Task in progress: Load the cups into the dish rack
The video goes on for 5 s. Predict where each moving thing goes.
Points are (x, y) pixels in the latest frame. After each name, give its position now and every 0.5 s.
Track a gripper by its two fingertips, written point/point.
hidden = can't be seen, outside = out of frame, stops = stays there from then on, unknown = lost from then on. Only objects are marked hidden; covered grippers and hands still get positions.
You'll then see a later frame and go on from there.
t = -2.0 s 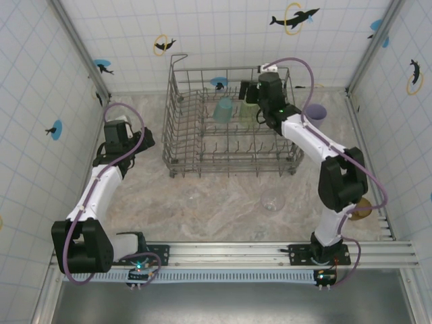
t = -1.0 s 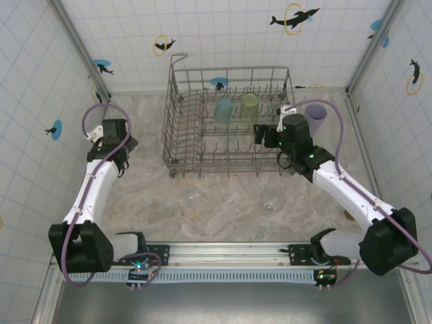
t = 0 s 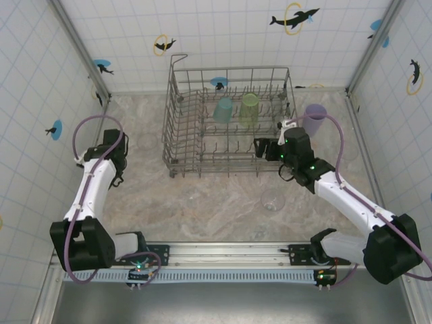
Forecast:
clear plastic cup: (108, 201) (108, 201) (109, 198) (111, 190) (112, 182) (114, 170) (115, 152) (121, 131) (135, 114) (157, 107) (188, 109)
robot's left gripper: (93, 190)/(108, 170) (93, 212)/(107, 191) (98, 217)/(108, 200) (104, 205)/(104, 204) (111, 190)/(111, 189) (115, 164)/(115, 163) (114, 143)/(114, 143) (120, 128)/(120, 127) (132, 111)/(133, 110) (157, 105)/(157, 105) (188, 108)/(188, 107)
robot's right gripper: (255, 140)/(278, 141) (255, 142)/(277, 143) (256, 142)/(278, 144) (256, 145)/(278, 146) (255, 144)/(277, 145) (250, 142)/(271, 144) (247, 142)/(267, 144) (240, 142)/(260, 145) (238, 143)/(258, 144) (238, 139)/(256, 143) (240, 128)/(254, 135)

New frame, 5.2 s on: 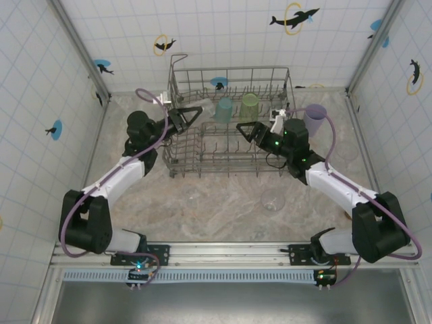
clear plastic cup: (200, 111) (221, 119) (228, 122) (230, 123) (232, 123) (237, 124) (246, 121) (256, 115) (265, 108) (268, 107) (268, 110)
robot's left gripper: (201, 109)/(201, 109) (225, 118)/(225, 118) (231, 121)/(231, 120) (233, 121)/(234, 121) (234, 122)/(234, 121) (228, 122)/(234, 119) (216, 124)/(227, 121) (189, 115)/(206, 114) (179, 120)/(200, 122) (175, 125)/(195, 126) (175, 123)/(192, 122)
robot's right gripper: (238, 126)/(250, 133) (238, 116)/(246, 125) (237, 113)/(241, 123) (236, 112)/(239, 122) (237, 112)/(239, 119) (245, 113)/(250, 120) (253, 114)/(261, 120) (265, 97)/(277, 102) (270, 94)/(284, 98) (271, 86)/(286, 89) (272, 96)/(287, 98)

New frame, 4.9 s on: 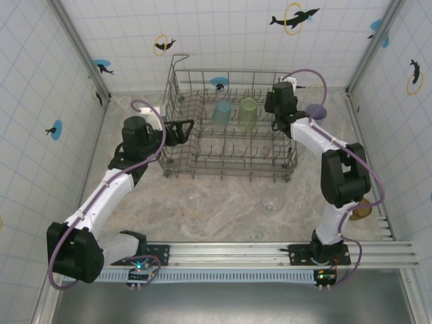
clear plastic cup: (268, 110) (268, 111) (268, 112) (268, 114) (270, 113) (274, 112) (279, 113) (284, 114) stops
gray wire dish rack: (228, 126) (228, 126) (228, 126) (228, 126) (230, 124) (233, 124) (237, 125) stops
teal cup: (221, 113) (221, 113) (221, 113) (221, 113) (222, 110) (226, 109) (229, 111) stops
green translucent cup: (247, 113) (247, 113) (247, 113) (247, 112) (247, 108) (250, 106) (254, 107) (258, 108) (259, 113) stops
robot's left gripper: (175, 123)/(192, 122) (176, 122)/(192, 121) (176, 122)/(192, 121) (175, 122)/(191, 121) (176, 121)/(191, 119) (173, 116)/(189, 113) (170, 116)/(186, 112) (168, 117)/(185, 112) (165, 117)/(183, 113) (162, 112)/(182, 111) (155, 121)/(177, 120)
robot's right gripper: (272, 95)/(286, 98) (271, 95)/(286, 98) (270, 97)/(284, 100) (267, 104)/(283, 107) (264, 100)/(284, 104) (265, 99)/(286, 102) (272, 101)/(294, 105) (274, 81)/(294, 91) (277, 70)/(297, 80) (302, 83)/(324, 94) (316, 102)/(337, 114)

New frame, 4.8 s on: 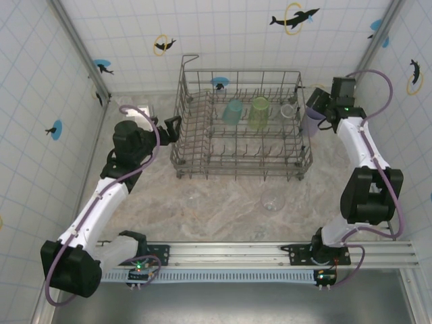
purple cup: (313, 119) (313, 119) (313, 120) (313, 119) (322, 108) (321, 93) (299, 94) (273, 104) (251, 110) (245, 117) (242, 119)
robot's left gripper: (158, 119)/(179, 118) (149, 125)/(171, 122) (146, 124)/(169, 121) (147, 124)/(169, 121) (147, 125)/(170, 122) (147, 126)/(170, 122) (148, 126)/(170, 122) (147, 113)/(168, 106) (150, 111)/(168, 101) (166, 106)/(180, 94) (178, 109)/(190, 94)
robot's right gripper: (313, 97)/(335, 109) (315, 111)/(335, 123) (317, 116)/(332, 126) (323, 122)/(324, 123) (330, 112)/(331, 113) (335, 99)/(336, 100) (307, 93)/(308, 94) (286, 110)/(286, 111) (263, 111)/(264, 111) (256, 118)/(257, 119) (253, 122)/(254, 122)

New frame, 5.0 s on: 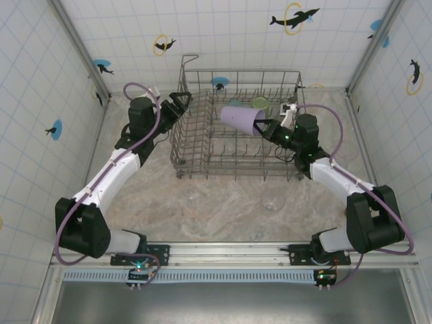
purple cup: (242, 119) (239, 116) (234, 112) (231, 109) (229, 109) (232, 109) (229, 109) (223, 111) (218, 113) (214, 116) (215, 121)
robot's left gripper: (179, 109)/(190, 94) (193, 107)/(201, 91) (209, 108)/(215, 91) (221, 112)/(225, 94) (222, 112)/(225, 98) (223, 110)/(225, 97) (219, 108)/(224, 97) (211, 106)/(221, 98) (204, 105)/(218, 100) (199, 109)/(215, 106) (203, 113)/(219, 111)
robot's right gripper: (253, 122)/(254, 122) (251, 117)/(251, 117) (241, 119)/(242, 119) (239, 112)/(240, 113) (238, 112)/(238, 113) (236, 115)/(238, 117) (245, 117)/(254, 121) (257, 120)/(269, 124) (263, 129)/(277, 132) (265, 132)/(281, 135) (268, 135)/(284, 138)

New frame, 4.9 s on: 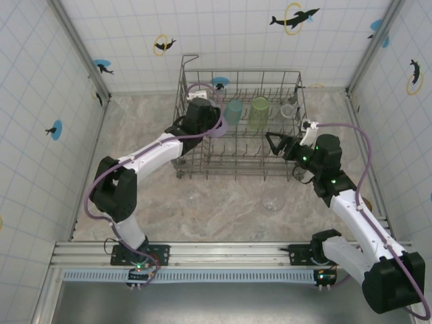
purple cup: (215, 120) (216, 124) (219, 128) (220, 129) (219, 133) stops
robot's left gripper: (203, 113)/(219, 111) (204, 116)/(220, 114) (207, 117)/(223, 116) (210, 116)/(226, 115) (208, 120)/(228, 119) (207, 119)/(229, 116) (204, 112)/(227, 109) (200, 110)/(223, 107) (189, 121)/(213, 120) (189, 127)/(213, 128) (183, 127)/(206, 128)
robot's right gripper: (267, 134)/(283, 137) (269, 138)/(285, 141) (271, 138)/(287, 142) (273, 139)/(288, 145) (273, 140)/(288, 146) (274, 140)/(289, 146) (286, 139)/(304, 150) (300, 137)/(320, 151) (310, 139)/(333, 154) (322, 144)/(346, 161) (343, 156)/(366, 176)

